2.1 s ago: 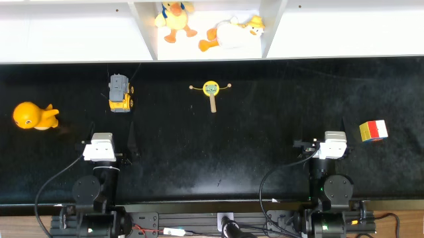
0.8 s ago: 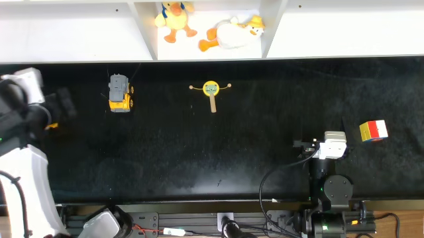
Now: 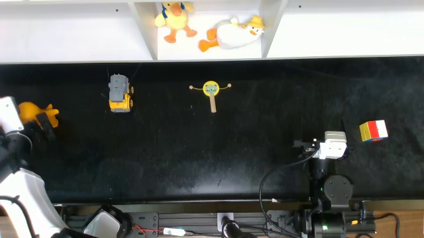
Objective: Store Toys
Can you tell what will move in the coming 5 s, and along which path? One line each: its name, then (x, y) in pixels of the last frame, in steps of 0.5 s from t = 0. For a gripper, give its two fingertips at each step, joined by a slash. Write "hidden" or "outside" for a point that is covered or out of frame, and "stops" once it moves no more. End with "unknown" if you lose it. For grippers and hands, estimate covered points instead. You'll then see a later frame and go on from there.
orange dinosaur toy: (34, 116) (34, 116) (33, 112) (32, 65) (36, 56) (30, 41) (36, 36) stops
robot's left gripper: (7, 128)/(43, 115) (7, 121)/(45, 115) (24, 114)/(34, 113) (22, 70)/(30, 69) (25, 59)/(33, 58) (18, 42)/(27, 40) (27, 36)/(36, 35) (13, 38)/(50, 33) (17, 52)/(56, 46) (78, 97)/(113, 98) (101, 88)/(133, 90)

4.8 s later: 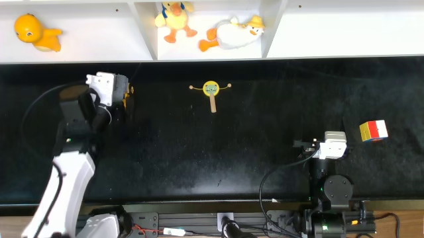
grey and yellow toy truck: (121, 93) (121, 93) (114, 87) (108, 80) (108, 43) (112, 26) stops
robot's left gripper: (99, 92)/(132, 95) (111, 96)/(134, 96) (109, 99)/(127, 98) (98, 92)/(118, 91) (100, 45)/(119, 45) (99, 38)/(130, 37) (82, 95)/(118, 91) (86, 123)/(122, 119) (90, 123)/(126, 122) stops

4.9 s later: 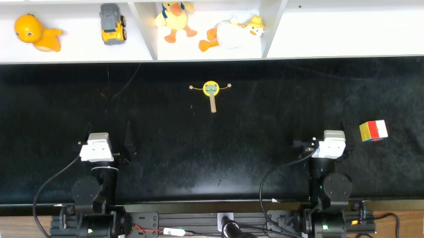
yellow rattle drum: (211, 93) (211, 93) (211, 93) (211, 93) (225, 85) (258, 65) (291, 46) (302, 36) (297, 34) (292, 31) (290, 30)
robot's right gripper: (302, 119)/(340, 120) (271, 120)/(305, 118) (205, 106)/(236, 99) (206, 106)/(229, 101) (215, 103)/(217, 103) (268, 113)/(271, 113) (312, 65)/(315, 65) (292, 43)/(296, 42) (282, 73)/(315, 69) (302, 105)/(338, 105) (302, 96)/(338, 96)

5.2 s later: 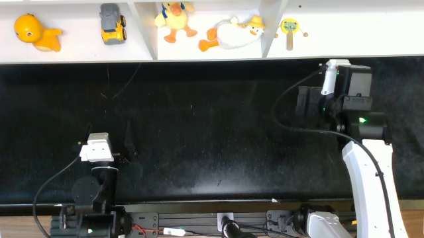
multicoloured puzzle cube: hidden hidden (374, 131) (372, 127) (371, 124) (387, 61) (367, 36) stops
robot's right gripper: (303, 97)/(339, 96) (359, 125)/(396, 125) (357, 138)/(391, 138) (361, 136)/(384, 135) (363, 129)/(380, 129) (379, 64)/(398, 64) (358, 38)/(386, 37) (348, 60)/(385, 60) (295, 111)/(330, 108) (296, 120)/(333, 118) (299, 119)/(337, 117)

